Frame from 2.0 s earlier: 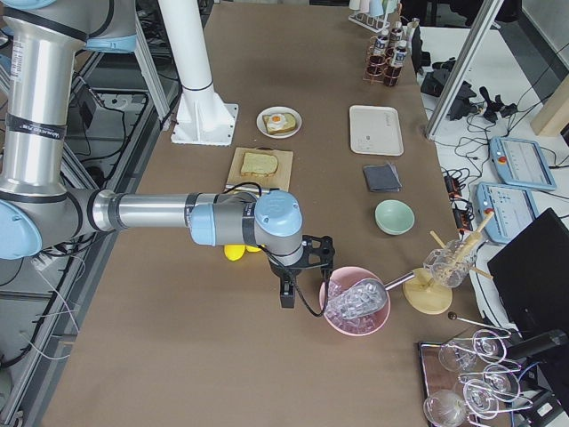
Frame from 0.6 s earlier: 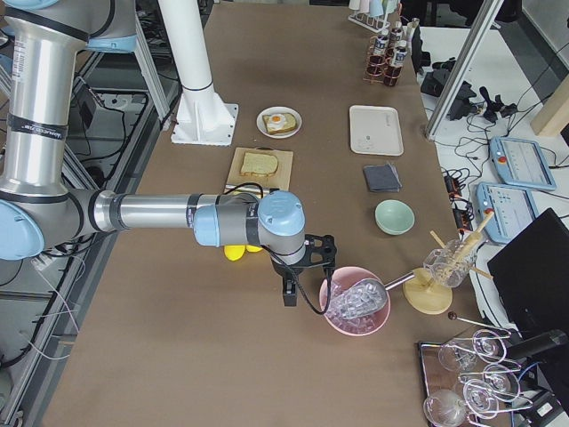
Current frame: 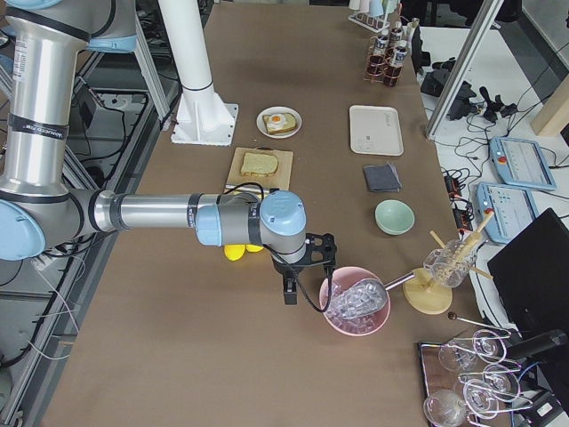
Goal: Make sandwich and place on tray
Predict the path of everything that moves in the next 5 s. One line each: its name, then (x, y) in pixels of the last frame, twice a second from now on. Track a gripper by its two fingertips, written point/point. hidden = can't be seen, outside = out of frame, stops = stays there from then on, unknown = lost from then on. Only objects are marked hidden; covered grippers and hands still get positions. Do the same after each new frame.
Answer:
robot's right gripper: (293, 266)/(293, 298) (292, 257)/(293, 288) (293, 225)/(295, 254) (291, 191)/(289, 217) (282, 167)/(279, 191) (273, 156)/(270, 177) (267, 163)/(264, 179) (265, 167)/(262, 180) (263, 172)/(263, 175) (265, 163)/(265, 164) (274, 135)/(274, 137)

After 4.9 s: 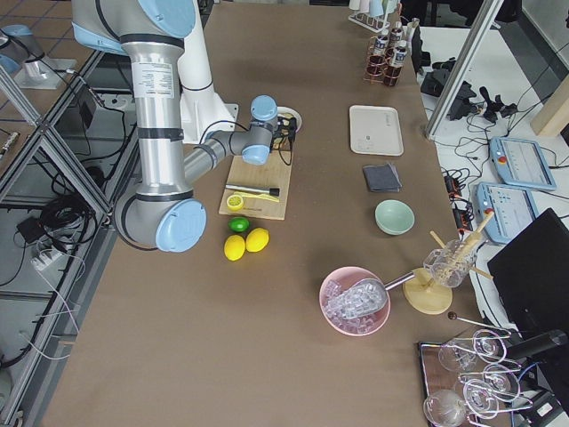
robot's left gripper: outside outside outside outside outside outside (307, 21)/(305, 25) (298, 51)/(297, 55) (285, 74)/(285, 79) (274, 90)/(275, 96) (270, 99)/(270, 104)
robot's right gripper: (271, 143)/(271, 144) (276, 120)/(276, 121) (278, 121)/(278, 122) (278, 120)/(278, 122) (279, 117)/(280, 122) (286, 111)/(286, 127) (292, 116)/(290, 137) (301, 128)/(298, 150) (305, 142)/(303, 165) (303, 153)/(301, 176) (303, 159)/(300, 182)

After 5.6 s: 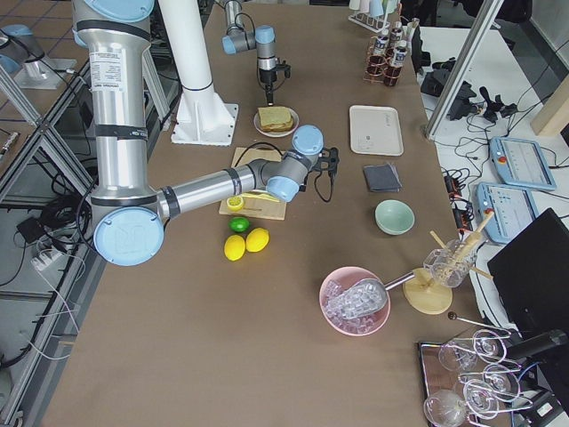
plain bread slice: (276, 117) (272, 117) (283, 113) (310, 105) (344, 112) (373, 119) stops
small white plate: (276, 121) (274, 121) (286, 117) (314, 108) (347, 116) (375, 123) stops
bread slice with fried egg: (276, 122) (274, 122) (286, 118) (314, 110) (347, 117) (375, 124) stops
robot's left gripper: (270, 104)/(270, 109) (271, 106)/(271, 110) (274, 105)/(274, 105) (308, 94)/(308, 95) (353, 100)/(353, 100) (369, 105)/(370, 107) (368, 87)/(373, 94) (356, 43)/(356, 54) (352, 3)/(348, 13) outside outside
robot's right gripper: (303, 161)/(301, 185) (302, 162)/(300, 186) (303, 161)/(301, 185) (308, 158)/(306, 182) (309, 154)/(306, 179) (308, 152)/(306, 177) (309, 155)/(307, 180) (325, 176)/(325, 202) (329, 219)/(335, 248) (321, 273)/(328, 307) (314, 286)/(320, 320)

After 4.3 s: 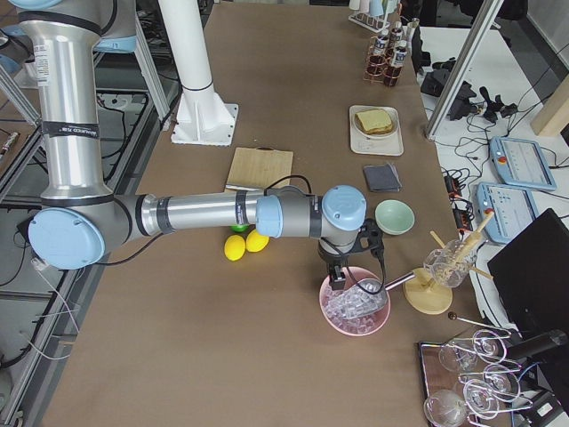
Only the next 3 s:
robot's right gripper: (326, 251)/(332, 282) (318, 282)/(324, 316) (310, 289)/(315, 324) (308, 293)/(312, 329) (301, 293)/(304, 328) (297, 290)/(301, 325) (299, 284)/(303, 319)

